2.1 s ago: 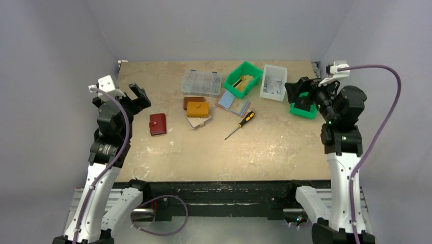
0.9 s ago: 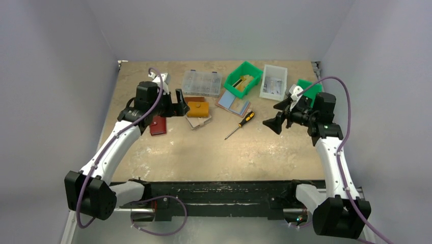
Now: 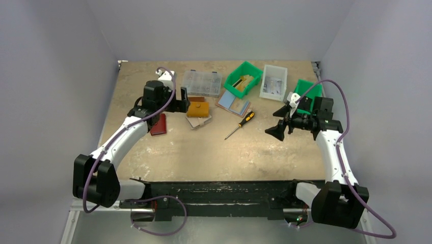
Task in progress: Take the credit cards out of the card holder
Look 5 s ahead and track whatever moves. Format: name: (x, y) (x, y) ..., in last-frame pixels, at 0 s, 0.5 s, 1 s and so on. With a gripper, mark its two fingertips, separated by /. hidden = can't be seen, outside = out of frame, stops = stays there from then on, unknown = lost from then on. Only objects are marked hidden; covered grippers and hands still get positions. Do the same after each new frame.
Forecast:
orange card holder: (198, 109) (198, 109) (198, 109) (198, 109) (198, 109) (200, 109) (207, 115) (217, 127) (233, 154) (238, 157) (238, 158)
robot's left gripper: (172, 101)/(190, 103) (180, 104)/(194, 103) (186, 112)/(194, 110) (188, 115)/(194, 113) (189, 112)/(194, 110) (192, 108)/(193, 108) (192, 106)/(192, 106) (209, 122)/(209, 122) (226, 155)/(226, 155) (230, 154)/(230, 154) (225, 150)/(231, 150)
robot's right gripper: (265, 130)/(273, 115) (268, 128)/(277, 111) (268, 128)/(278, 111) (268, 128)/(278, 111) (267, 129)/(277, 112) (267, 129)/(277, 112) (267, 129)/(277, 112) (267, 129)/(277, 112) (261, 137)/(268, 118) (258, 149)/(260, 128) (258, 150)/(260, 129)

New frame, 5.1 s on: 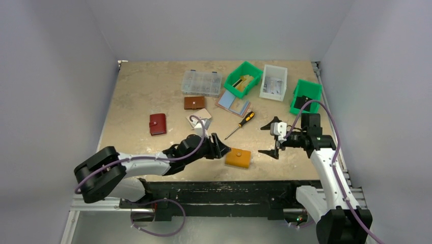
robot's left gripper: (224, 149)/(230, 149) (211, 149)/(224, 149) (208, 154)/(220, 153) (209, 155)/(220, 154) (210, 155)/(221, 155) (211, 157)/(222, 157) (215, 158)/(224, 158) (218, 158)/(226, 158) (218, 159)/(226, 158) (218, 159)/(226, 159) (221, 153)/(229, 153)
robot's right gripper: (258, 151)/(260, 129) (246, 161)/(242, 141) (238, 161)/(236, 147) (237, 158)/(236, 147) (237, 157)/(237, 149) (236, 153)/(236, 153) (234, 150)/(234, 150) (236, 155)/(235, 143) (236, 153)/(236, 146) (235, 149)/(235, 149) (236, 149)/(236, 149)

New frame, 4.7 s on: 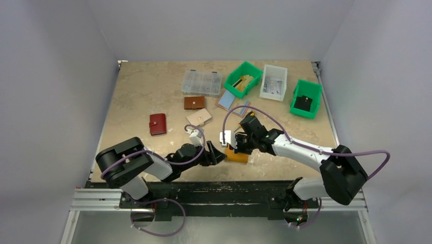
robot's left gripper: (218, 156)/(226, 156) (225, 154)/(231, 154) (230, 152)/(231, 152) (231, 152)/(231, 152) (229, 152)/(229, 152) (227, 153)/(228, 153) (221, 153)/(223, 154) (204, 146)/(216, 149) (202, 152)/(213, 149) (211, 161)/(220, 154) (217, 160)/(226, 150)
robot's right gripper: (236, 150)/(236, 150) (236, 149)/(236, 149) (236, 153)/(237, 143) (238, 152)/(239, 145) (238, 147)/(238, 147) (246, 139)/(246, 139) (246, 135)/(246, 135) (238, 155)/(241, 138) (234, 150)/(237, 140) (236, 145)/(236, 145) (236, 147)/(236, 147)

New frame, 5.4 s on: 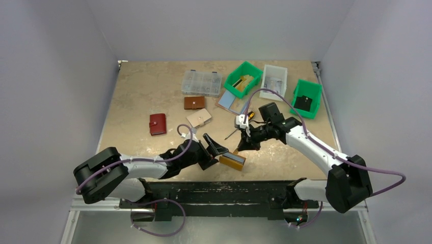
orange card holder: (232, 160) (236, 156) (239, 152) (240, 152) (240, 152) (240, 152) (241, 152) (238, 149) (240, 151) (241, 152) (234, 158)
robot's left gripper: (218, 160)/(227, 150) (214, 157)/(227, 149) (211, 160)/(223, 157) (217, 164)/(224, 162) (223, 162)/(225, 160) (226, 161)/(227, 160) (227, 160)/(227, 160) (225, 153)/(225, 153) (232, 151)/(232, 151) (232, 152)/(232, 152) (218, 159)/(218, 159)
robot's right gripper: (238, 149)/(238, 149) (245, 135)/(245, 135) (253, 131)/(253, 131) (258, 139)/(258, 139) (258, 139)/(258, 139) (258, 139)/(258, 139) (257, 141)/(259, 138) (253, 136)/(259, 125) (247, 143)/(249, 129) (247, 148)/(247, 134) (247, 149)/(247, 136)

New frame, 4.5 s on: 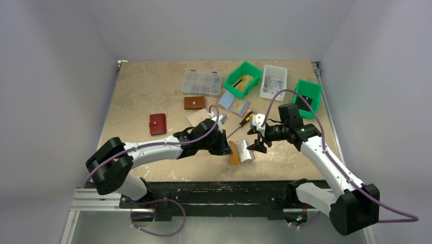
orange card holder: (241, 152) (233, 158) (234, 158) (236, 158) (236, 159) (236, 159) (235, 159) stops
robot's left gripper: (232, 152)/(232, 152) (216, 160)/(216, 160) (210, 158)/(215, 158) (211, 146)/(219, 146) (227, 147)/(231, 148) (234, 156)/(235, 156) (230, 160)/(230, 160) stops
robot's right gripper: (247, 148)/(247, 134) (246, 149)/(247, 137) (240, 154)/(240, 151) (238, 154)/(238, 151) (230, 154)/(230, 154) (224, 157)/(224, 157) (230, 144)/(231, 143) (234, 143)/(237, 140) (233, 145)/(237, 142) (236, 145)/(240, 142) (237, 148)/(240, 146)

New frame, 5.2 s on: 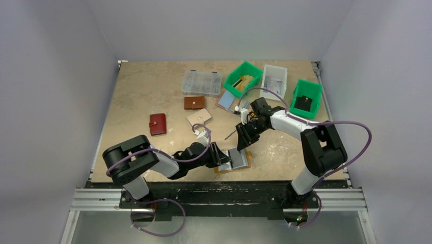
robot's right gripper: (237, 149)/(241, 148) (237, 150)/(241, 148) (236, 151)/(241, 148) (236, 151)/(239, 150) (235, 153)/(237, 152) (235, 153)/(235, 153) (234, 152)/(234, 152) stops

